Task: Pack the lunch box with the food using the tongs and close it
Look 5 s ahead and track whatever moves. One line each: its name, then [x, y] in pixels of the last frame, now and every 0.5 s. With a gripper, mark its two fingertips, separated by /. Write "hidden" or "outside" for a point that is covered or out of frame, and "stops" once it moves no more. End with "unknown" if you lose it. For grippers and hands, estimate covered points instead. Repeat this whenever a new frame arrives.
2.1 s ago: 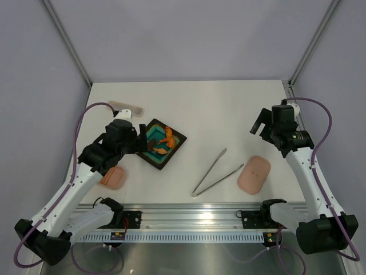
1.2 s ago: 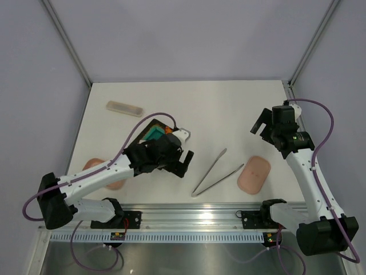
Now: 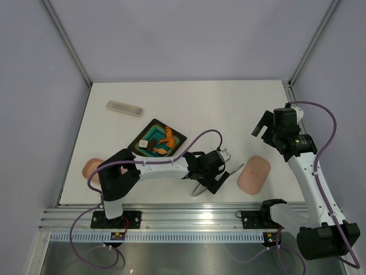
metal tongs: [216, 174] [216, 174] [213, 173] [196, 159] [170, 142] [157, 144] [144, 139] [142, 141] [140, 142] [141, 144] [140, 147]
robot's left gripper: [201, 176]/[216, 189] [205, 175]/[218, 186] [212, 178]/[213, 179] [200, 161]/[201, 162] [164, 146]/[169, 147] [155, 148]/[162, 149] [141, 145]/[149, 145] [136, 149]/[145, 148] [133, 152]/[143, 150] [133, 154]/[144, 153] [133, 155]/[144, 155]

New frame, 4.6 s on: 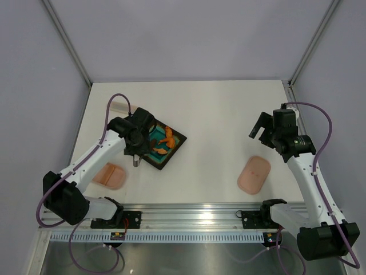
metal tongs: [141, 146] [139, 148] [137, 146] [137, 146] [140, 147] [143, 146] [142, 142] [142, 138] [143, 137] [144, 139] [137, 140]
dark brown sausage: [152, 144] [152, 144] [152, 144] [152, 144] [156, 142] [160, 141] [158, 141] stops
robot's left gripper: [133, 154]/[144, 153] [133, 155]/[143, 154] [132, 152]/[140, 151] [134, 161]/[136, 160] [143, 157]/[145, 157] [149, 158]/[151, 157] [144, 146]/[147, 146] [136, 145]/[146, 145] [137, 147]/[147, 147] [138, 148]/[148, 149] [134, 147]/[141, 147]

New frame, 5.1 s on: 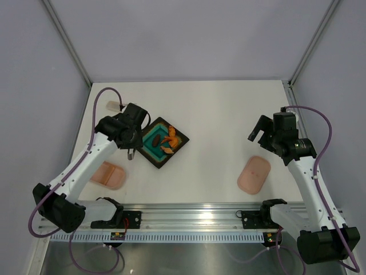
metal tongs: [134, 140] [118, 155] [108, 165] [107, 167] [106, 168] [103, 164] [116, 151] [137, 149] [155, 149] [160, 150] [161, 151]
robot's left gripper: [129, 146]/[137, 145] [114, 155]/[121, 152] [108, 168]/[115, 163] [105, 174]/[110, 169] [101, 177]/[109, 169] [104, 170]/[104, 169] [112, 152]/[114, 152] [144, 151]/[149, 151] [157, 158]/[166, 155] [158, 159]/[169, 155] [157, 161]/[168, 157]
robot's right gripper: [250, 136]/[269, 146] [248, 136]/[267, 146] [246, 135]/[264, 144] [243, 136]/[261, 144] [242, 136]/[259, 145] [242, 136]/[259, 144] [242, 136]/[260, 144] [244, 138]/[263, 146] stops

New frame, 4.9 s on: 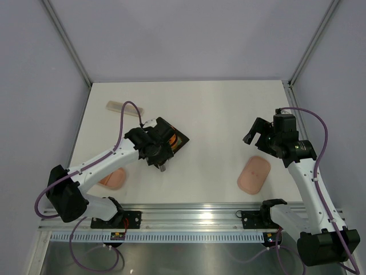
metal tongs: [161, 151] [159, 152] [158, 152] [159, 155] [160, 157] [160, 156] [150, 156] [133, 160] [117, 166] [107, 162] [103, 166]
robot's left gripper: [158, 161]/[169, 157] [154, 162]/[163, 158] [153, 161]/[162, 158] [154, 165]/[164, 162] [157, 164]/[163, 163] [158, 161]/[162, 160] [149, 158]/[153, 157] [129, 165]/[132, 163] [121, 168]/[124, 165] [108, 160]/[111, 157] [106, 170]/[109, 168]

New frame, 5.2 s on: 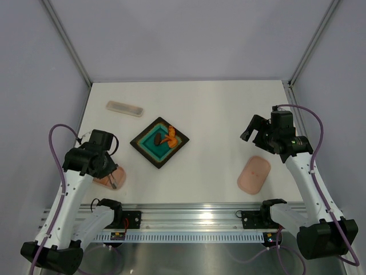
metal tongs: [104, 169] [107, 173] [110, 174] [109, 173] [107, 173] [103, 170] [103, 170] [103, 170] [103, 169] [104, 167] [112, 160]
light orange food slice: hidden hidden [114, 162] hidden hidden hidden hidden hidden hidden hidden [102, 173]
robot's left gripper: [107, 172]/[111, 170] [109, 178]/[113, 176] [112, 177]/[115, 175] [112, 176]/[116, 174] [109, 177]/[113, 175] [102, 173]/[105, 170] [100, 178]/[108, 172] [99, 176]/[108, 170] [107, 176]/[113, 172] [108, 174]/[114, 170] [110, 163]/[114, 160]

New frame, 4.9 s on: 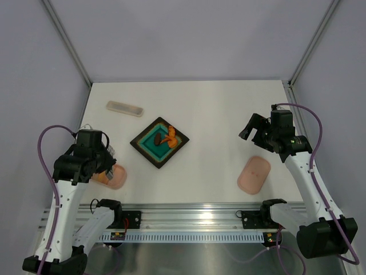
metal tongs: [109, 162] [127, 154] [140, 148] [148, 151] [155, 151] [161, 149] [165, 150] [163, 146] [156, 139] [135, 127] [116, 135]
orange drumstick: [172, 142] [172, 142] [172, 142] [172, 142] [172, 142] [171, 142] [170, 140] [170, 138] [162, 127] [136, 112] [113, 120]
robot's left gripper: [109, 163]/[113, 161] [130, 156]/[132, 155] [140, 149]/[143, 148] [148, 154]/[153, 153] [150, 153]/[159, 151] [153, 152]/[163, 148] [159, 154]/[169, 150] [161, 150]/[168, 147] [154, 143]/[161, 141] [125, 131]/[133, 127] [107, 150]/[114, 145]
robot's right gripper: [240, 134]/[258, 143] [240, 135]/[257, 143] [240, 135]/[257, 143] [240, 135]/[257, 143] [241, 136]/[258, 144] [241, 137]/[258, 145] [241, 137]/[258, 145] [241, 137]/[258, 145] [222, 145]/[238, 152] [170, 171]/[185, 169] [141, 178]/[155, 172]

